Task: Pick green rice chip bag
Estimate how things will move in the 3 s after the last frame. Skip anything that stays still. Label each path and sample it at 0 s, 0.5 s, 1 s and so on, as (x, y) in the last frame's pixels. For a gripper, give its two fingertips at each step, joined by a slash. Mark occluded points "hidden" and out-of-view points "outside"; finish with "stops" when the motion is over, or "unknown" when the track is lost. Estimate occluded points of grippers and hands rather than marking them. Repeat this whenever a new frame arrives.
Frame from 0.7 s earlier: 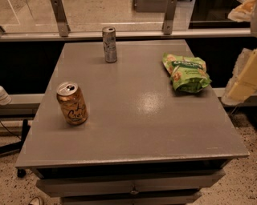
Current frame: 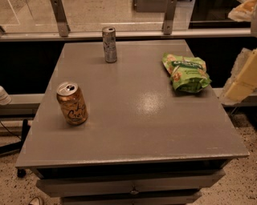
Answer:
robot gripper: (223, 101)/(230, 16) (198, 108)/(213, 38) (173, 114)/(196, 60) (167, 108)/(191, 64) (170, 102)/(193, 63) (175, 92)/(190, 66) (184, 79)/(190, 66)

